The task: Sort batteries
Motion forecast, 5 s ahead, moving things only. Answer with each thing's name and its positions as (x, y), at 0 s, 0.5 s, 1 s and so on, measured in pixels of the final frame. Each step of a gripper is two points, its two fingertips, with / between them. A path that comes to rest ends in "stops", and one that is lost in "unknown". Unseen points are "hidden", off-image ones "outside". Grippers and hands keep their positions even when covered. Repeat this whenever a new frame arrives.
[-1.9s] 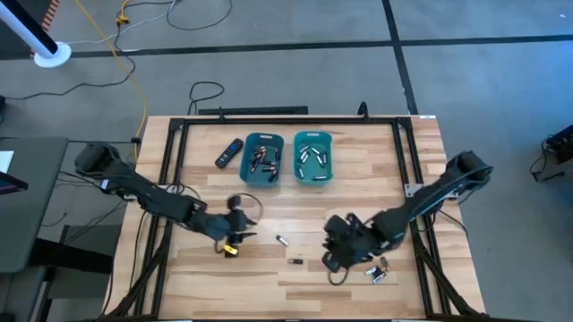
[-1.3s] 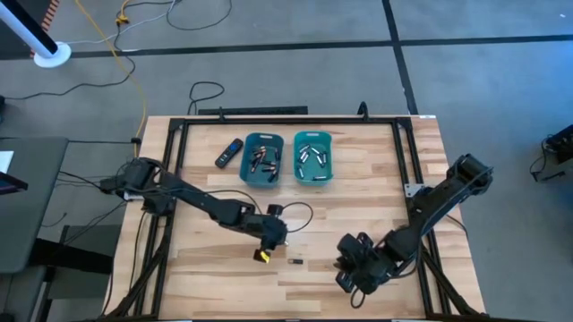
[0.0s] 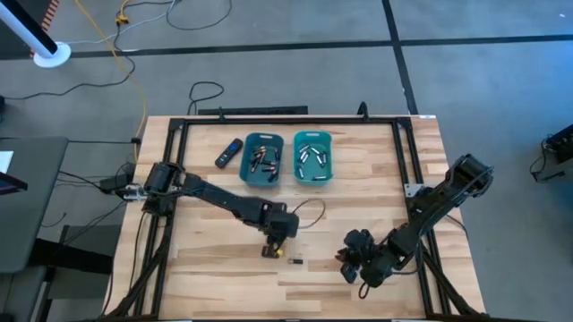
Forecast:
robot's left gripper: (285, 236)/(284, 238) (318, 176)/(318, 178) (322, 164)/(321, 166) (321, 156)/(320, 158) (319, 157)/(319, 159) (318, 160)/(318, 165) (320, 149)/(321, 154) (327, 157)/(328, 162) (324, 190)/(325, 195) (307, 211)/(309, 216) (280, 237)/(281, 242)
robot's right gripper: (335, 257)/(338, 252) (328, 230)/(330, 228) (323, 213)/(325, 211) (321, 207)/(323, 206) (321, 204)/(323, 203) (321, 204)/(323, 203) (321, 204)/(323, 203) (319, 204)/(322, 202) (334, 217)/(335, 215) (353, 225)/(353, 224) (354, 225)/(354, 224)

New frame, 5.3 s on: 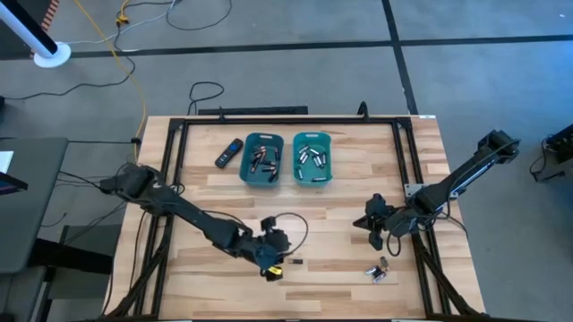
black and copper battery: (295, 261) (295, 261) (295, 261) hidden hidden hidden hidden hidden (269, 172) hidden (269, 172)
robot's left gripper: (292, 245)/(293, 252) (299, 249)/(299, 259) (298, 257)/(298, 267) (295, 257)/(295, 259) (301, 193)/(302, 196) (269, 145)/(270, 147) (266, 159)/(267, 161) (267, 157)/(268, 164) (273, 139)/(275, 148) (289, 161)/(292, 170) (291, 220)/(294, 229)
robot's right gripper: (353, 225)/(354, 224) (353, 225)/(354, 224) (354, 226)/(354, 225) (354, 226)/(354, 225) (354, 226)/(354, 225) (352, 221)/(353, 220) (352, 209)/(352, 209) (351, 203)/(352, 202) (351, 203)/(352, 202) (347, 205)/(348, 204) (361, 213)/(361, 212)

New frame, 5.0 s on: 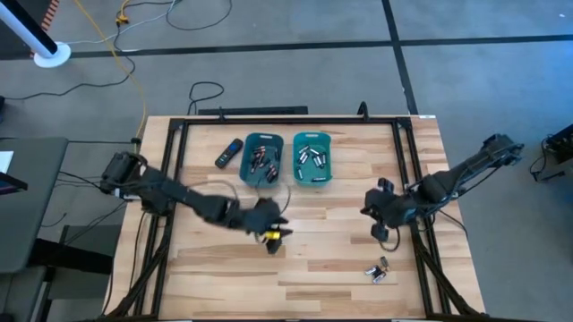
robot's left gripper: (291, 220)/(294, 229) (277, 234)/(280, 244) (278, 233)/(281, 242) (277, 233)/(281, 242) (277, 233)/(281, 242) (278, 231)/(281, 241) (275, 221)/(276, 230) (261, 204)/(260, 214) (254, 199)/(252, 209) (252, 204)/(250, 214) (251, 205)/(249, 215)
robot's right gripper: (361, 213)/(361, 212) (372, 239)/(372, 238) (377, 259)/(376, 249) (374, 274)/(370, 261) (366, 273)/(364, 264) (361, 260)/(361, 259) (351, 233)/(351, 233) (331, 178)/(332, 178) (306, 160)/(306, 159) (309, 165)/(311, 161) (308, 162)/(312, 155)

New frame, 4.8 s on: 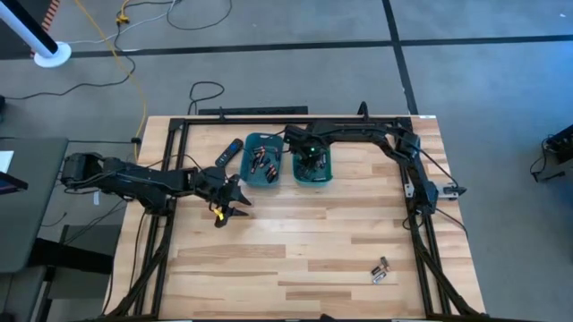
robot's left gripper: (251, 205)/(249, 215) (253, 206)/(251, 215) (256, 212)/(255, 222) (268, 227)/(267, 237) (279, 247)/(278, 257) (281, 247)/(280, 257) (281, 247)/(280, 257) (281, 247)/(280, 257) (279, 245)/(278, 256) (253, 230)/(252, 240) (242, 219)/(241, 228)
robot's right gripper: (308, 165)/(311, 159) (313, 154)/(318, 146) (355, 199)/(357, 192) (382, 222)/(387, 219) (384, 243)/(390, 240) (381, 256)/(387, 253) (381, 259)/(387, 256) (387, 258)/(389, 257) (390, 244)/(391, 243) (359, 208)/(361, 207) (298, 162)/(299, 160)

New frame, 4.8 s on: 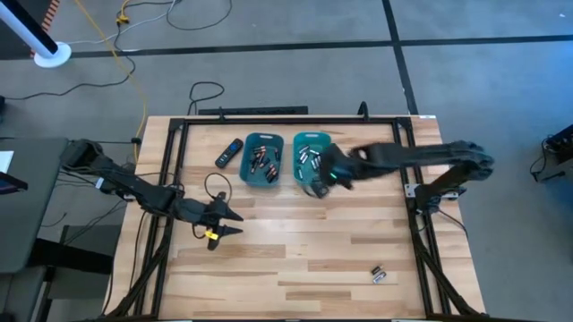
robot's left gripper: (245, 222)/(244, 232) (240, 214)/(240, 224) (236, 212)/(236, 222) (234, 211)/(234, 221) (234, 211)/(234, 220) (234, 211)/(234, 220) (237, 211)/(236, 220) (241, 219)/(240, 228) (263, 232)/(263, 242) (280, 250)/(281, 260) (281, 250)/(281, 261)
robot's right gripper: (323, 177)/(325, 176) (267, 157)/(268, 155) (264, 161)/(265, 160) (264, 163)/(265, 162) (264, 165)/(267, 161) (275, 156)/(279, 149) (299, 172)/(301, 164) (345, 210)/(348, 203) (378, 247)/(379, 239) (379, 266)/(377, 257) (377, 273)/(375, 265)

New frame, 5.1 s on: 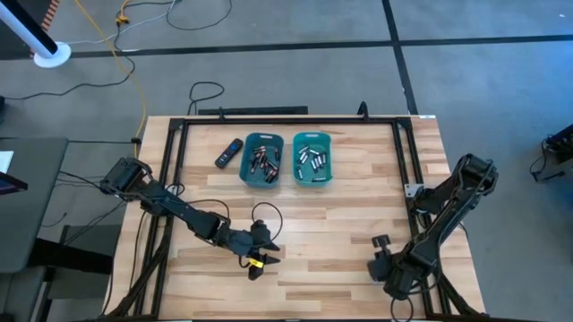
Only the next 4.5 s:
robot's left gripper: (280, 251)/(281, 261) (280, 252)/(280, 263) (274, 246)/(274, 256) (249, 224)/(248, 234) (232, 213)/(231, 223) (222, 210)/(221, 219) (220, 209)/(218, 219) (220, 209)/(219, 219) (221, 209)/(220, 218) (234, 216)/(234, 225)
robot's right gripper: (378, 273)/(375, 264) (374, 265)/(374, 263) (368, 247)/(368, 247) (328, 203)/(329, 202) (268, 166)/(268, 166) (260, 164)/(261, 163) (264, 165)/(266, 163) (263, 164)/(268, 157) (291, 169)/(295, 161) (344, 213)/(348, 207)

